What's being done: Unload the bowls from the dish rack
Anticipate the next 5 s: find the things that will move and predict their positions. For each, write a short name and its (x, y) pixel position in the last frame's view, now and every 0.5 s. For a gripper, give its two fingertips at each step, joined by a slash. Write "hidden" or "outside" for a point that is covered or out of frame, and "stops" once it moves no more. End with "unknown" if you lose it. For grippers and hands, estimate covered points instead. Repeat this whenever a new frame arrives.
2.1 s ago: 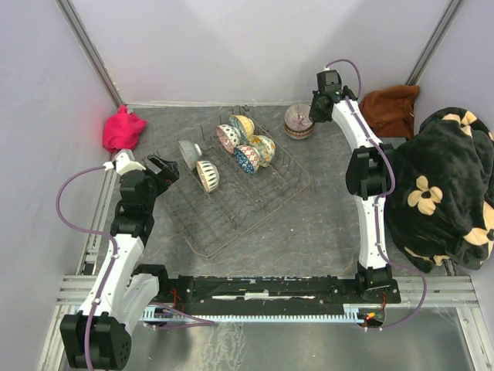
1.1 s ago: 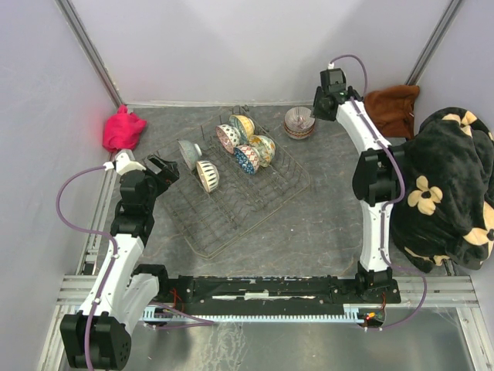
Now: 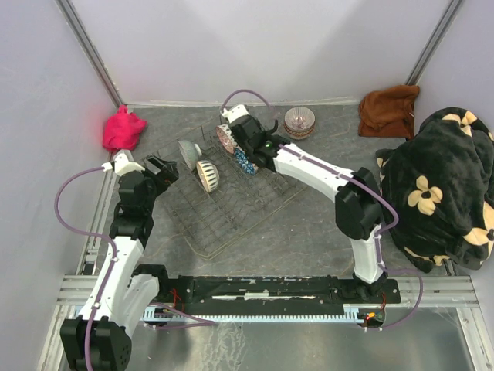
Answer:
orange flower bowl: hidden hidden hidden (262, 150) (263, 149) (263, 145) (264, 139) (269, 132) (275, 125) (279, 119) hidden
robot's right gripper: (254, 144)/(264, 138) (261, 147)/(268, 142) (264, 146)/(268, 142) (267, 141)/(267, 141) (267, 141)/(267, 141) (267, 137)/(267, 137) (267, 132)/(267, 132) (270, 126)/(270, 126) (273, 123)/(273, 123) (290, 108)/(290, 108) (317, 96)/(317, 96)

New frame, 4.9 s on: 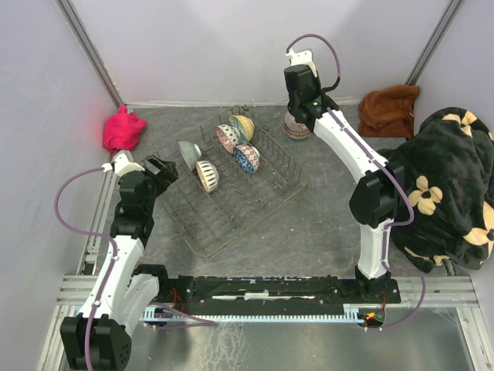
robot's right gripper: (317, 94)/(317, 94) (317, 109)/(317, 109) (318, 111)/(318, 111) (314, 113)/(314, 113) (314, 115)/(314, 115) (313, 115)/(316, 116) (313, 115)/(318, 116) (319, 107)/(325, 109) (308, 103)/(322, 104) (257, 135)/(270, 129) (242, 152)/(253, 143)

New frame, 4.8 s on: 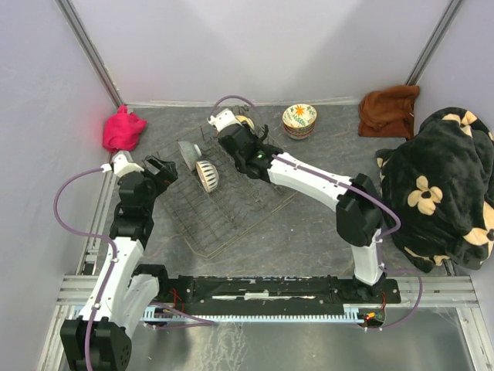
blue patterned bowl: hidden (247, 158) (247, 158) (247, 158) (247, 158) (248, 158) hidden hidden (328, 136) (323, 121) (321, 127)
robot's right gripper: (243, 147)/(254, 139) (242, 155)/(252, 145) (247, 154)/(253, 148) (250, 151)/(252, 149) (253, 148)/(253, 148) (253, 150)/(253, 150) (256, 139)/(256, 139) (297, 115)/(297, 115) (345, 139)/(345, 139) (338, 131)/(338, 131) (337, 128)/(337, 128)

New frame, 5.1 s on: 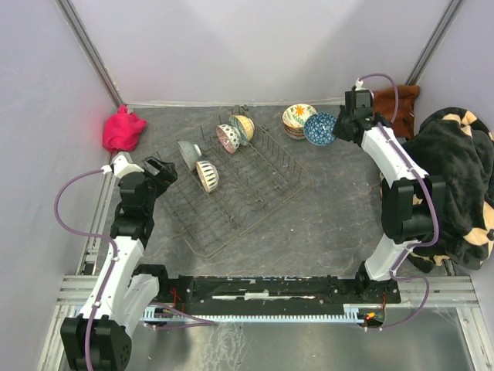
blue patterned bowl: (320, 129) (319, 142) (319, 151) stops
robot's left gripper: (153, 179)/(172, 164) (153, 178)/(172, 163) (153, 178)/(172, 163) (153, 178)/(172, 163) (153, 178)/(172, 163) (154, 178)/(173, 164) (149, 185)/(167, 168) (135, 193)/(154, 173) (131, 195)/(149, 175) (131, 195)/(148, 174) (122, 203)/(138, 180)
robot's right gripper: (336, 134)/(336, 134) (335, 156)/(335, 156) (333, 158)/(333, 158) (329, 157)/(331, 158) (326, 153)/(339, 158) (300, 136)/(317, 136) (220, 165)/(234, 155) (197, 177)/(210, 165) (202, 176)/(213, 165) (216, 158)/(228, 149) (199, 175)/(210, 164)

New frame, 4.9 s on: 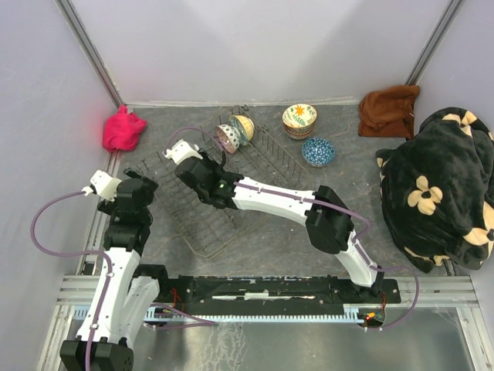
cream bowl with dark stripes: hidden hidden hidden (208, 176) (209, 175) (210, 174) (210, 170) hidden hidden (304, 119) (319, 133)
robot's left gripper: (125, 200)/(142, 178) (113, 212)/(127, 187) (112, 214)/(126, 188) (109, 216)/(123, 190) (107, 216)/(120, 190) (107, 216)/(120, 190) (107, 216)/(120, 189) (109, 213)/(123, 186) (129, 197)/(146, 176) (143, 185)/(160, 167) (147, 183)/(165, 166)
robot's right gripper: (201, 173)/(213, 162) (197, 176)/(208, 165) (199, 177)/(208, 167) (204, 174)/(210, 169) (210, 167)/(211, 167) (217, 166)/(217, 166) (216, 164)/(216, 164) (219, 153)/(219, 153) (268, 123)/(268, 123) (327, 119)/(327, 119) (338, 136)/(338, 136)

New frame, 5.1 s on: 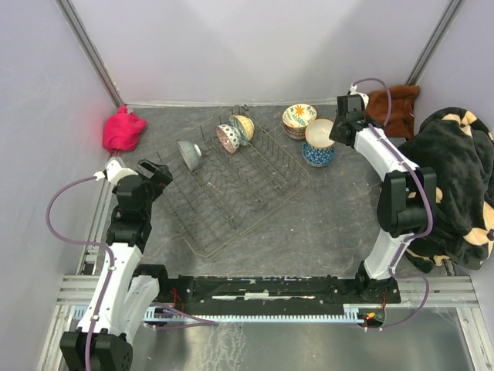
cream bowl with dark stripes: (321, 134) (319, 140) (318, 145) stops
robot's left gripper: (147, 183)/(165, 166) (147, 183)/(165, 166) (147, 184)/(165, 167) (147, 184)/(165, 167) (147, 184)/(165, 167) (147, 184)/(165, 167) (140, 188)/(157, 169) (128, 198)/(143, 175) (119, 207)/(133, 182) (114, 211)/(126, 186) (113, 211)/(125, 186)
robot's right gripper: (338, 137)/(338, 137) (336, 143)/(336, 143) (335, 148)/(335, 148) (334, 150)/(334, 150) (333, 151)/(335, 152) (331, 143)/(344, 147) (285, 132)/(304, 131) (206, 152)/(222, 142) (181, 165)/(193, 154) stops

